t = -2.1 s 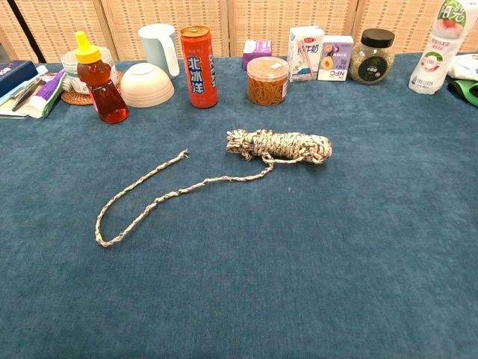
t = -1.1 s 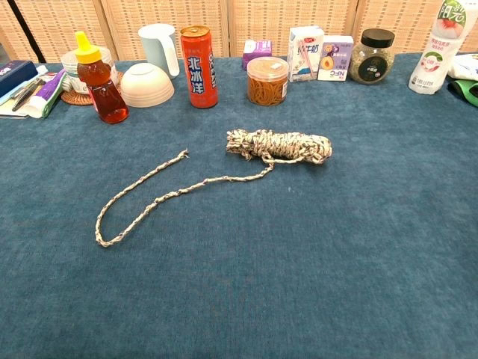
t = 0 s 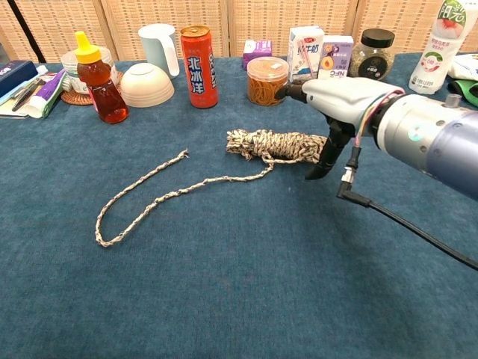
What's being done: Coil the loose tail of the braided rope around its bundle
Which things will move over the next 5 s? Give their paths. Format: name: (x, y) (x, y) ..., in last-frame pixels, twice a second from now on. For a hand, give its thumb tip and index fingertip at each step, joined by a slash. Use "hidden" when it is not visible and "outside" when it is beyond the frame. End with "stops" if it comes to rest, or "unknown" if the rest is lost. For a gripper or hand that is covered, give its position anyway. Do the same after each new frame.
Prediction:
braided rope bundle with tail: (258, 152) (258, 152) (258, 152) (259, 153) (260, 153) (260, 153) (264, 152) (268, 151) (270, 151) stops
left robot hand: outside outside outside outside (0, 185)/(43, 147) (37, 191)/(80, 161) (63, 209)/(101, 187) (80, 224)/(112, 206) (90, 226)/(115, 212) (95, 220)/(114, 215) (98, 220)/(114, 216)
right robot hand: (308, 177)/(277, 96) (301, 164)/(283, 118) (298, 162)/(286, 134) (299, 162)/(288, 138) (301, 161)/(289, 138) (301, 161)/(289, 138) (306, 159)/(294, 136) (310, 158)/(299, 135) (312, 158)/(301, 135) stops

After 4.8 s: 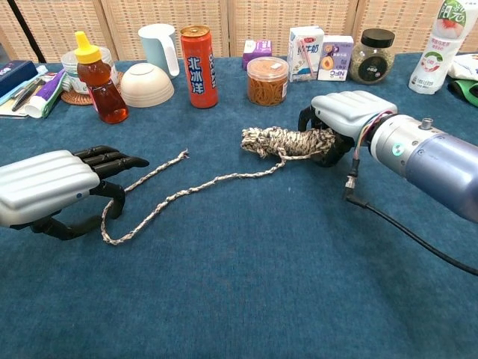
braided rope bundle with tail: (271, 150) (274, 149) (274, 147) (276, 147) (276, 146) (277, 146) (269, 139) (251, 127) (237, 135) (216, 146) (208, 149)
left robot hand: (100, 220)/(114, 217) (96, 221)/(114, 215) (99, 224)/(116, 216) (93, 224)/(108, 218) (89, 216)/(97, 215) (88, 205)/(94, 206) (88, 143)/(96, 144) (105, 36)/(115, 35) outside outside outside
right robot hand: (313, 157)/(302, 135) (316, 156)/(306, 134) (316, 155)/(306, 132) (317, 155)/(308, 132) (319, 154)/(308, 131) (319, 153)/(310, 130) (312, 151)/(301, 127) (296, 146)/(284, 121) (275, 156)/(262, 129) (251, 168)/(236, 140) (243, 171)/(223, 141)

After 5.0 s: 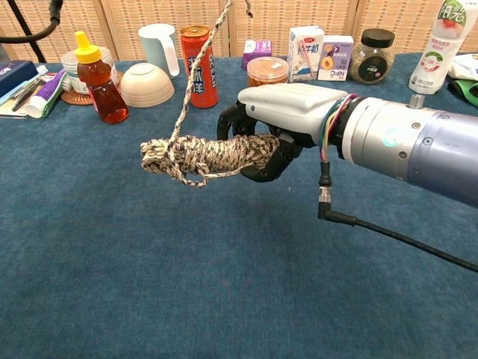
braided rope bundle with tail: (208, 149) (205, 158) (208, 117) (224, 77) (253, 58) (271, 54) (278, 57) (280, 62) (278, 66) (276, 82) (264, 99)
left robot hand: outside outside (200, 2)/(208, 4) (180, 24)/(189, 18) (160, 48)/(169, 44) (154, 64)/(162, 63) (156, 71)/(164, 71) (154, 70)/(163, 71) (156, 62)/(165, 63) (187, 46)/(196, 46) (223, 22)/(232, 22)
right robot hand: (243, 171)/(223, 141) (241, 179)/(217, 147) (241, 143)/(220, 108) (252, 104)/(240, 68) (278, 83)/(275, 49) (298, 78)/(302, 48) (304, 80)/(312, 51) (307, 86)/(314, 56) (308, 90)/(313, 61) (304, 105)/(305, 76) (289, 121)/(286, 92)

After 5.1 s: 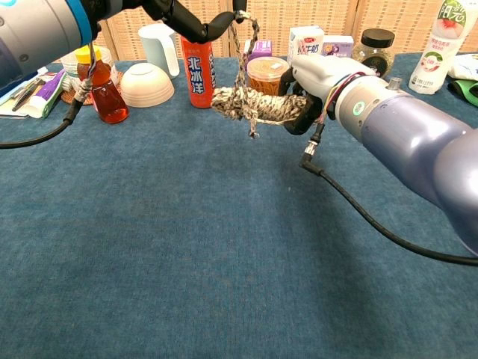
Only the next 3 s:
braided rope bundle with tail: (261, 102) (245, 114) (244, 109) (246, 99) (251, 86) (253, 83) (253, 79)
left robot hand: (231, 16)/(240, 16) (226, 13)/(232, 14) (222, 30)/(229, 30) (210, 52)/(216, 50) (202, 74)/(211, 65) (198, 62)/(205, 57) (198, 45)/(205, 47)
right robot hand: (285, 124)/(282, 96) (273, 138)/(266, 108) (271, 133)/(262, 102) (274, 123)/(265, 90) (279, 109)/(271, 76) (285, 102)/(277, 69) (288, 98)/(280, 64)

